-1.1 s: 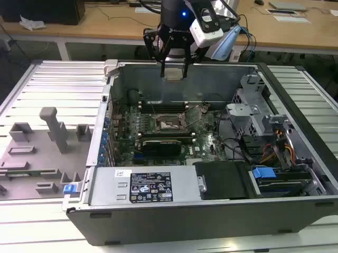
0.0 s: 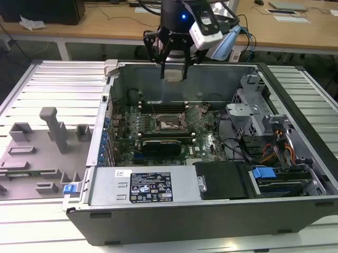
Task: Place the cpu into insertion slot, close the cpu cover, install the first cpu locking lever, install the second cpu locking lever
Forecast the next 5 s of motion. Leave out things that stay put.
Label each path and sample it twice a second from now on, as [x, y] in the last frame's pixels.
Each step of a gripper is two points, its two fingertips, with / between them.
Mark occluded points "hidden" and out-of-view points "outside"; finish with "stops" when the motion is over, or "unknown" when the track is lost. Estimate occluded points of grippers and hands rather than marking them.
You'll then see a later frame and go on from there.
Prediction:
silver cpu chip: [173, 75] [173, 80] [173, 85] [172, 90] [172, 94] [172, 97] [172, 98] [172, 100] [173, 101] stops
gripper: [182, 78]/[164, 77] [182, 83]/[164, 82] [181, 89]/[163, 88] [181, 94]/[163, 93] [181, 97]/[164, 94] [181, 100]/[165, 96] [181, 102]/[166, 97] [182, 103]/[167, 98] [182, 105]/[168, 98] stops

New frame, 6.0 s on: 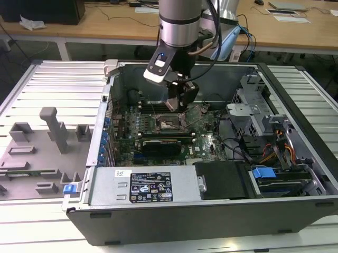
silver cpu chip: [174, 104] [174, 105] [174, 105] [174, 106] [174, 108] [173, 110] [173, 112] [172, 114] [171, 116] stops
gripper: [181, 110]/[173, 99] [181, 111]/[174, 100] [180, 112]/[175, 101] [180, 114]/[176, 102] [178, 117]/[176, 106] [177, 119]/[175, 108] [176, 121]/[174, 109] [175, 122]/[173, 110] [174, 123]/[172, 112] stops

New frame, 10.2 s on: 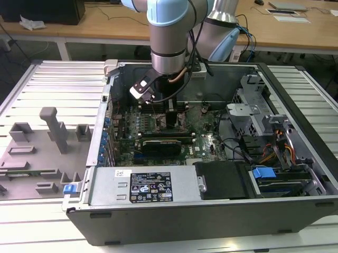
gripper: [171, 128]/[169, 115] [171, 127]/[170, 117] [170, 124]/[170, 121] [170, 122]/[170, 122] [170, 120]/[170, 120] [170, 120]/[170, 120] [170, 121]/[170, 121] [170, 119]/[170, 119] [171, 115]/[171, 115] [171, 109]/[171, 109] [171, 108]/[171, 108]

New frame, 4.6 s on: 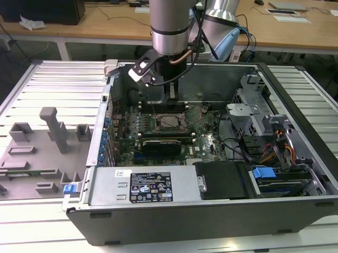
gripper: [171, 109]/[171, 108] [171, 108]/[171, 108] [171, 108]/[171, 108] [171, 108]/[171, 108] [175, 108]/[175, 108] [187, 108]/[187, 108] [196, 108]/[196, 108] [209, 108]/[209, 108] [209, 111]/[209, 111] [208, 113]/[208, 113] [207, 114]/[207, 114]

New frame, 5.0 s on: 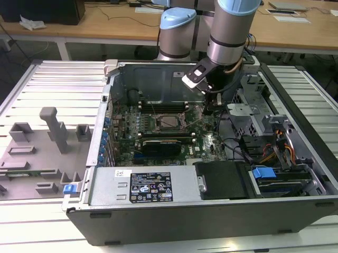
gripper: [207, 114]/[207, 114] [207, 114]/[207, 114] [204, 114]/[204, 114] [202, 114]/[202, 113] [202, 113]/[202, 113] [202, 113]/[202, 112] [202, 113]/[202, 112] stops

